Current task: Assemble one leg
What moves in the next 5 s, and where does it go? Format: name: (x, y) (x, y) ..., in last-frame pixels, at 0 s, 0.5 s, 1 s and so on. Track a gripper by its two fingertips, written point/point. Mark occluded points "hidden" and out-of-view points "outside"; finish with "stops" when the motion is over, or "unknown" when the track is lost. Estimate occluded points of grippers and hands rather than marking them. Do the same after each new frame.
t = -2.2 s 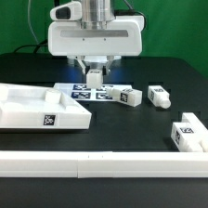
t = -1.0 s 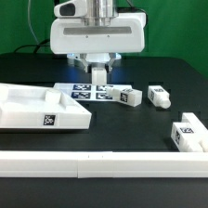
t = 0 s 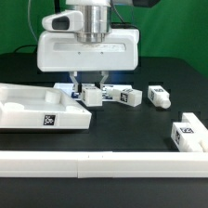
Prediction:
white table leg: (91, 95) (93, 96) (97, 97) stops
white table leg: (125, 96) (125, 96) (125, 96) (125, 96) (128, 96) (129, 97) stops
gripper: (82, 92)/(95, 91) (87, 94)/(100, 94) (87, 94)/(100, 94) (89, 94)/(102, 94) (82, 94)/(109, 94) (94, 84)/(125, 81) (102, 91)/(132, 89) (119, 93)/(154, 90) (122, 98)/(159, 95) (142, 118)/(181, 117) (160, 136)/(200, 135)

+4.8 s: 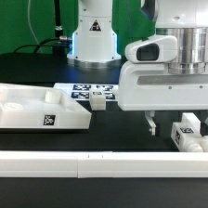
white table leg: (187, 138) (185, 139) (172, 138) (161, 138) (158, 137) (158, 138) (155, 138) (144, 134) (136, 132) stops
gripper: (161, 135)/(201, 134) (156, 136)/(196, 136) (146, 137)/(187, 137) (125, 135)/(165, 135) (125, 134)/(165, 134) (133, 137)/(174, 138) (128, 142)/(168, 143) (143, 143)/(152, 143) (147, 137)/(147, 137) (147, 131)/(149, 131) (122, 128)/(153, 127)

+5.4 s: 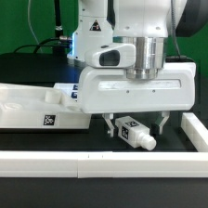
white table leg: hidden hidden hidden (159, 96) (159, 96) (159, 96) (159, 96) (159, 96) (157, 96) (153, 96) (153, 96)
white table leg: (135, 133) (135, 133) (139, 126) (156, 92) (166, 89) (180, 85) (186, 87) (183, 98) stops
gripper: (117, 137)/(152, 135) (121, 137)/(148, 136) (132, 128)/(148, 127) (148, 96)/(163, 95) (155, 93)/(170, 93) (178, 85)/(193, 85) (182, 90)/(196, 91) (177, 101)/(190, 102) (175, 101)/(188, 101) (166, 94)/(194, 95) (133, 74)/(163, 73)

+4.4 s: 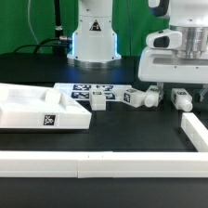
gripper: (168, 99)/(196, 100) (136, 74)/(167, 73) (131, 74)/(162, 73) (94, 67)/(124, 65) (87, 66)/(118, 65) (66, 67)/(96, 68) (35, 69)/(66, 69) (17, 68)/(49, 68) (17, 70)/(45, 73) (17, 71)/(38, 76) (14, 80)/(29, 88)

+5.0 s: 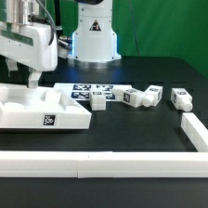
white square tabletop: (36, 107) (36, 107) (46, 106) (54, 104) (69, 106) (96, 122) (108, 125) (133, 120) (126, 135) (150, 136) (153, 136)
gripper: (14, 80)/(29, 88) (13, 85)/(25, 92) (19, 88)/(20, 89) (25, 86)/(26, 87) (46, 85)/(47, 86) (79, 101)/(79, 102) (90, 98)/(91, 99) (112, 99)/(112, 99) (110, 112)/(110, 113) (131, 114)/(132, 115) (135, 114)/(135, 115)

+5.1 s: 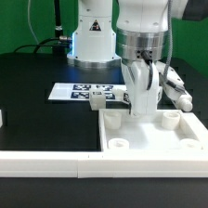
gripper: (134, 114)/(135, 115) (133, 111)/(136, 118) (127, 93)/(135, 106) (122, 82)/(137, 93) (101, 86)/(131, 92) (91, 87)/(123, 88) (80, 91)/(112, 90) (86, 87)/(118, 87) (85, 87)/(116, 87) (76, 92)/(106, 93) (79, 96)/(109, 99)

